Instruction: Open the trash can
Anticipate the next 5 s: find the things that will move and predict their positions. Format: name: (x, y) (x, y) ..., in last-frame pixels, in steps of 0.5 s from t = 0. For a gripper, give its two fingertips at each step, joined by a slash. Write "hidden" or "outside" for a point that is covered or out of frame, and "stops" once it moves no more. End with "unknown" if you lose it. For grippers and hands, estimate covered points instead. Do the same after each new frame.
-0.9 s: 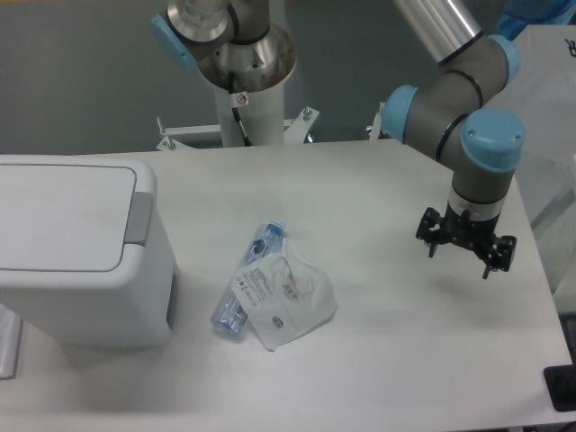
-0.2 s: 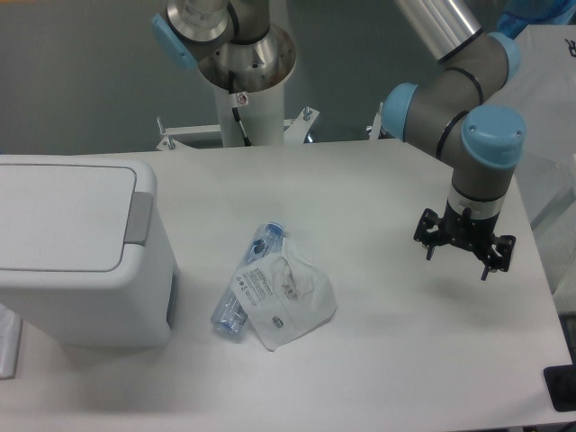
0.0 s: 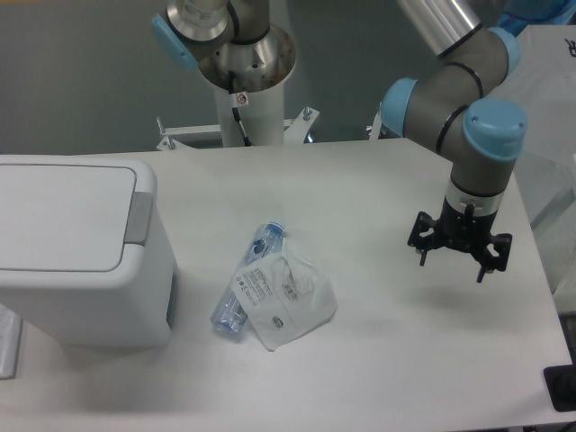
gripper: (468, 291)/(416, 276) (453, 294)/(398, 290) (431, 293)/(375, 291) (383, 293)/(323, 288) (300, 280)/(234, 271) (264, 270)/(198, 259) (229, 271)/(163, 258) (205, 258)/(139, 243) (200, 259)/(136, 244) stops

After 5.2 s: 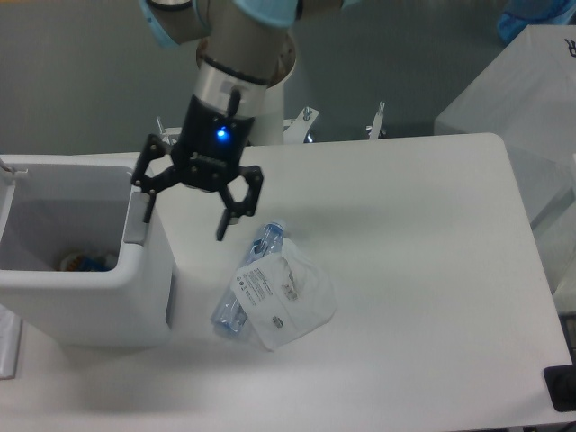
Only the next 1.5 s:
gripper: (202, 258)/(134, 241) (320, 261)/(252, 248) (418, 269)/(357, 260) (456, 272)/(398, 260)

